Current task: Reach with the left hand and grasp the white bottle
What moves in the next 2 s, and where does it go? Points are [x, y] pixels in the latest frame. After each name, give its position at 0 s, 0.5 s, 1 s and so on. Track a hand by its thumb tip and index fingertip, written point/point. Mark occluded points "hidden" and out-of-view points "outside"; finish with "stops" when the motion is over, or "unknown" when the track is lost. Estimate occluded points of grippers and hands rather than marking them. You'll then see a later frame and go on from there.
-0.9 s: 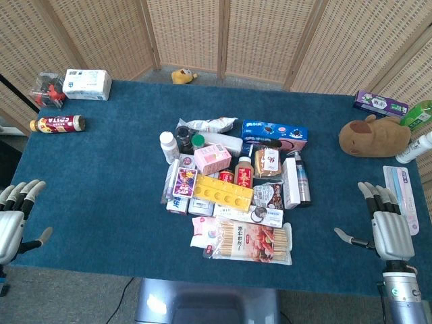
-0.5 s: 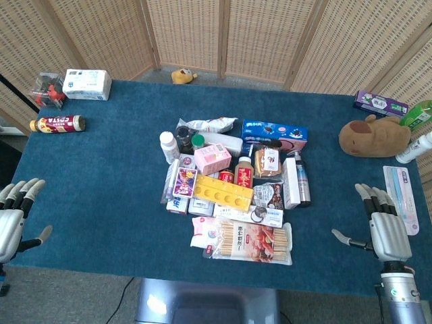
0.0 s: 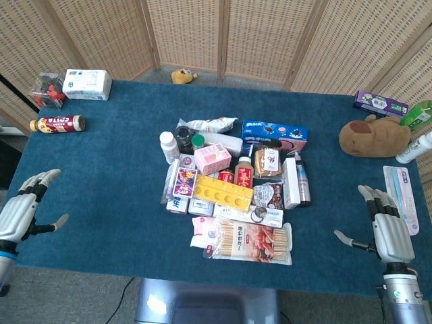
white bottle: [171, 151] [171, 151] [171, 151] [172, 153] [149, 157]
slim pale box: [170, 182] [170, 182] [170, 182] [169, 183] [167, 194]
left robot hand: [67, 215]/[59, 171] [114, 182]/[107, 142] [157, 164]/[150, 131] [170, 160]/[174, 136] [144, 151]/[151, 140]
right robot hand: [335, 232]/[360, 186] [348, 235]/[375, 191] [362, 239]/[396, 198] [380, 245]/[419, 206] [369, 242]/[404, 201]

